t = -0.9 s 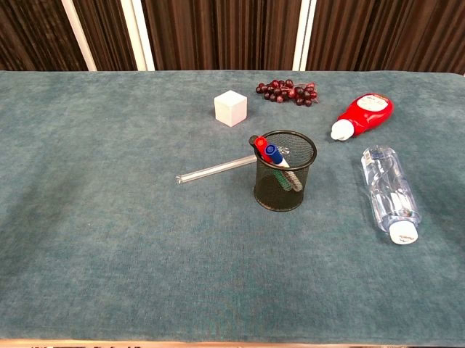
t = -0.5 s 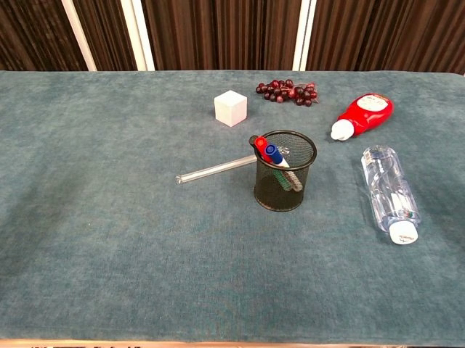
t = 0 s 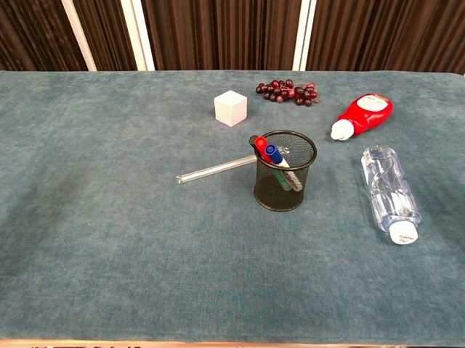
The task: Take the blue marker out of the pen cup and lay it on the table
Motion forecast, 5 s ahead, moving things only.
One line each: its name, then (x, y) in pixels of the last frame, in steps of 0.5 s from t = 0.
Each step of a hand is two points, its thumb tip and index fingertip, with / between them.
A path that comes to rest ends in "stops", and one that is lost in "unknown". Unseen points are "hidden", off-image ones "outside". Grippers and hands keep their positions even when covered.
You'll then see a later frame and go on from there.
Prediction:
blue-capped white marker: (284, 168) (284, 168) (284, 168) (284, 168) (284, 168) (284, 168) (284, 168) (284, 168) (283, 168) (280, 161) (295, 101)
robot hand with orange thumb: outside outside (405, 177)/(396, 107) (345, 171)/(338, 118) (302, 170)/(297, 133) (285, 163)/(283, 137) (275, 160)/(274, 140) (270, 162)/(272, 144) (268, 158)/(271, 142) (266, 147)/(269, 133) (293, 81)/(297, 63)

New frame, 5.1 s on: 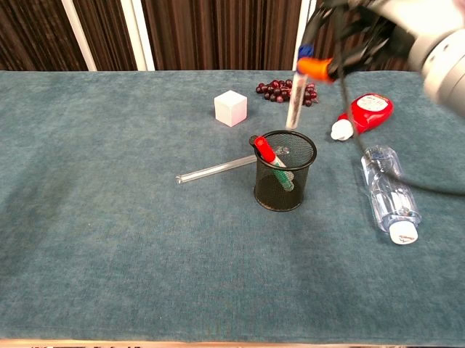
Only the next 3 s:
blue-capped white marker: (299, 87) (347, 78) (351, 140) (347, 150) (322, 209) (323, 213) (324, 214)
robot hand with orange thumb: (299, 65)/(304, 46) (350, 49)/(355, 35) (352, 117)/(355, 105) (359, 131)/(364, 87) (379, 118)/(394, 53) (412, 102)/(425, 25) outside

